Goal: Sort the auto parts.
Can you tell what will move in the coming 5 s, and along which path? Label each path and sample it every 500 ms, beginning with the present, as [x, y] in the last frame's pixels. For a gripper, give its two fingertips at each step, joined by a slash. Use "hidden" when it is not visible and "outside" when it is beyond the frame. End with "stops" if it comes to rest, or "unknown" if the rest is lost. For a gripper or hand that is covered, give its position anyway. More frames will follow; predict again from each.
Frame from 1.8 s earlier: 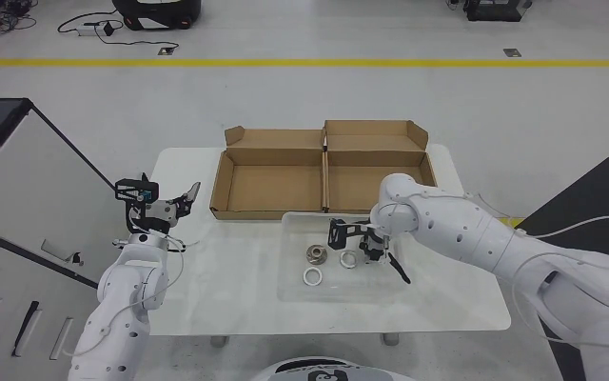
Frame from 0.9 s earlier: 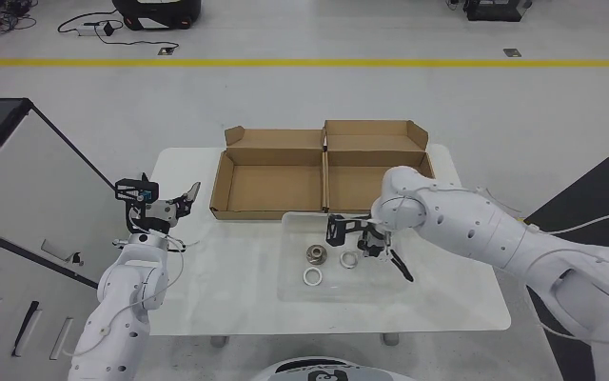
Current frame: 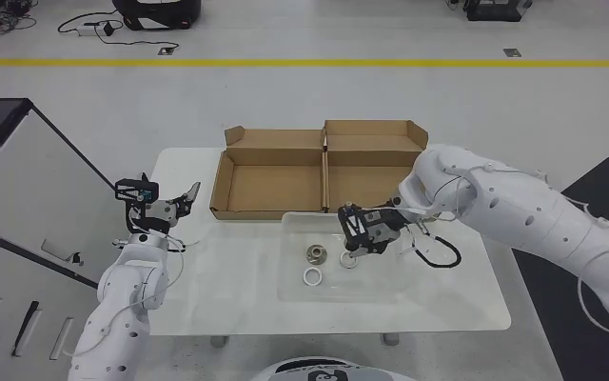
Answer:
small silver bolt: [350, 253] [344, 243] [340, 237] [339, 233] [336, 227] [335, 223] [337, 221] [344, 220] [364, 216] [370, 212] [385, 202]
robot's right gripper: [349, 251]/[348, 251] [338, 248]/[337, 247] [338, 235]/[337, 234] [338, 235]/[337, 234] [330, 221]/[330, 221] [332, 214]/[331, 214] [332, 213]/[332, 213] [335, 209]/[334, 208] [360, 204]/[359, 203] [373, 198]/[372, 197] [392, 177]/[391, 176]

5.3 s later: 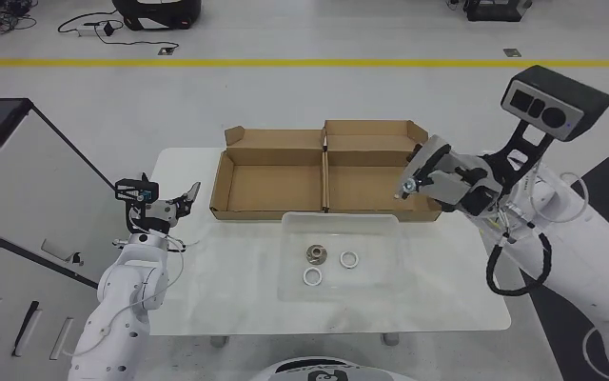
small silver bolt: [408, 186] [396, 204] [387, 216] [365, 217] [350, 218] [400, 214] [400, 214] [400, 214] [397, 195] [390, 153] [380, 146]
robot's right gripper: [406, 173]/[405, 172] [361, 198]/[361, 197] [403, 199]/[402, 198] [341, 202]/[340, 201] [338, 203]/[337, 202] [395, 200]/[393, 199] [395, 199]/[393, 199] [395, 199]/[393, 199] [401, 191]/[400, 190] [382, 130]/[381, 130] [375, 110]/[376, 110]

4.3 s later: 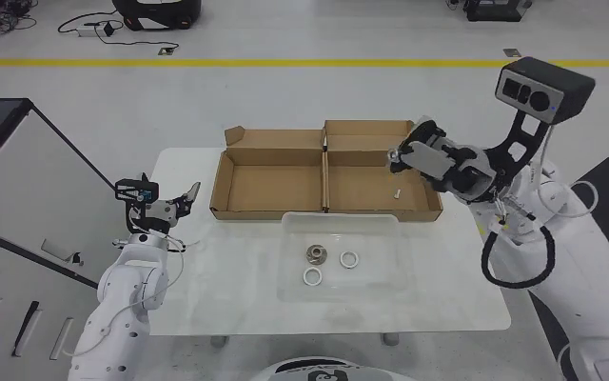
small silver bolt: [393, 155] [383, 148] [373, 141] [366, 138] [367, 152] [367, 167] [367, 183] [369, 191] [372, 194] stops
robot's right gripper: [391, 146]/[390, 145] [382, 114]/[382, 113] [368, 118]/[368, 118] [368, 135]/[368, 135] [369, 149]/[369, 148] [369, 167]/[369, 167] [370, 179]/[370, 179] [370, 190]/[370, 190] [372, 194]/[373, 193] [360, 191]/[378, 167] [348, 176]/[371, 144]

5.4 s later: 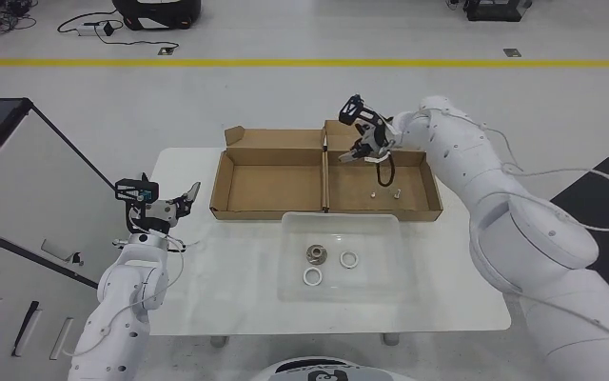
robot's left gripper: [140, 177]/[202, 186] [140, 177]/[202, 186] [140, 177]/[202, 186] [140, 177]/[202, 186] [140, 177]/[202, 186] [166, 162]/[228, 188] [227, 160]/[263, 215] [272, 163]/[292, 226] [308, 167]/[320, 233] [333, 187]/[333, 252] [351, 201]/[353, 265]
robot's right gripper: [339, 163]/[362, 130] [335, 158]/[358, 125] [382, 181]/[394, 154] [425, 186]/[415, 172] stops

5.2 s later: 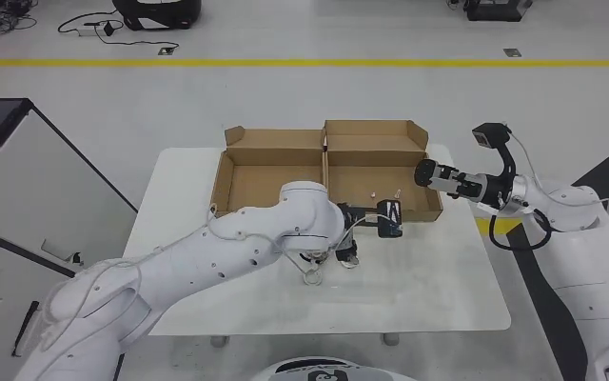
robot's left gripper: [352, 204]/[353, 266] [349, 213]/[352, 272] [351, 220]/[354, 276] [345, 227]/[349, 262] [348, 233]/[351, 259] [345, 239]/[347, 261] [346, 242]/[348, 260] [347, 244]/[349, 259] [346, 247]/[347, 257] [351, 249]/[351, 249] [350, 243]/[350, 244]

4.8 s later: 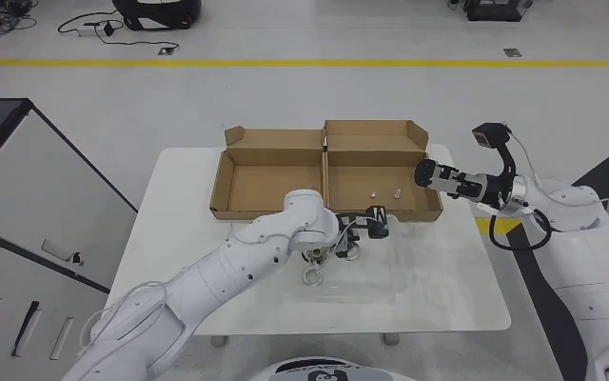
silver metal ring: [350, 251] [342, 247] [313, 220] [269, 194] [220, 192] [142, 216] [121, 223] [117, 224] [118, 223] [98, 217] [112, 218]
robot's left gripper: [350, 243]/[350, 244] [342, 238]/[342, 239] [316, 208]/[316, 209] [272, 179]/[272, 180] [229, 173]/[229, 175] [159, 192]/[158, 194] [135, 198]/[134, 200] [135, 198]/[134, 200] [135, 198]/[134, 200] [108, 187]/[107, 189] [138, 194]/[136, 196]

